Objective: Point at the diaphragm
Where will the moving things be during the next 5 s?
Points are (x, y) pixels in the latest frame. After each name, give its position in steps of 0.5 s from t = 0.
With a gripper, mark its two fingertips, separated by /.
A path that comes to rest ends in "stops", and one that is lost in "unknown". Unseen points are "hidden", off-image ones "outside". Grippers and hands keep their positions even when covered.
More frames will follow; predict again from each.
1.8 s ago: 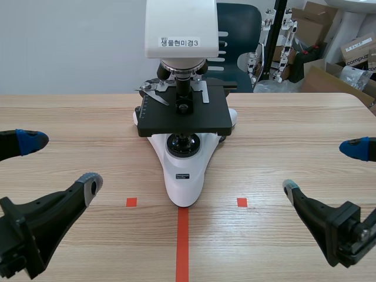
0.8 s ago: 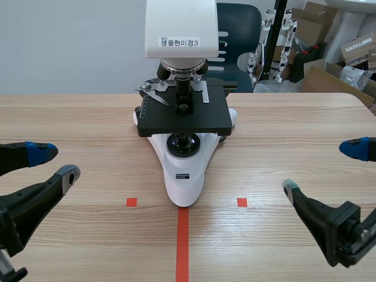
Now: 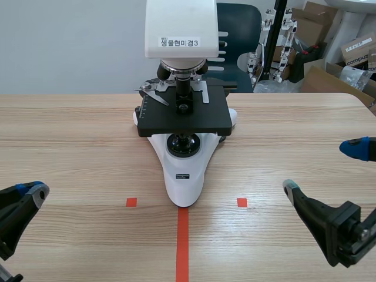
robot's left gripper: (44, 193)/(44, 193) (123, 193)/(123, 193) (151, 195)/(151, 195) (160, 189)/(160, 189) (176, 176)/(176, 176) (178, 169)/(178, 169) (174, 174)/(174, 174) (173, 172)/(173, 172) (172, 171)/(172, 171) stops

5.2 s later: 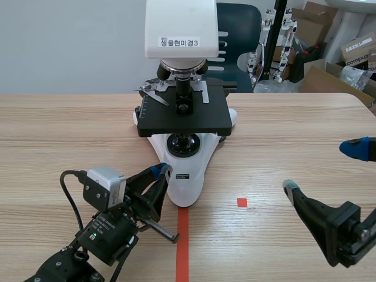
robot's left gripper: (170, 170)/(170, 170) (170, 170)/(170, 170) (169, 170)/(169, 170) (168, 169)/(171, 170) (111, 178)/(152, 201) (58, 179)/(106, 218) (49, 137)/(117, 194) (47, 106)/(119, 143) (47, 106)/(119, 143) (52, 115)/(123, 153) (52, 115)/(123, 153)

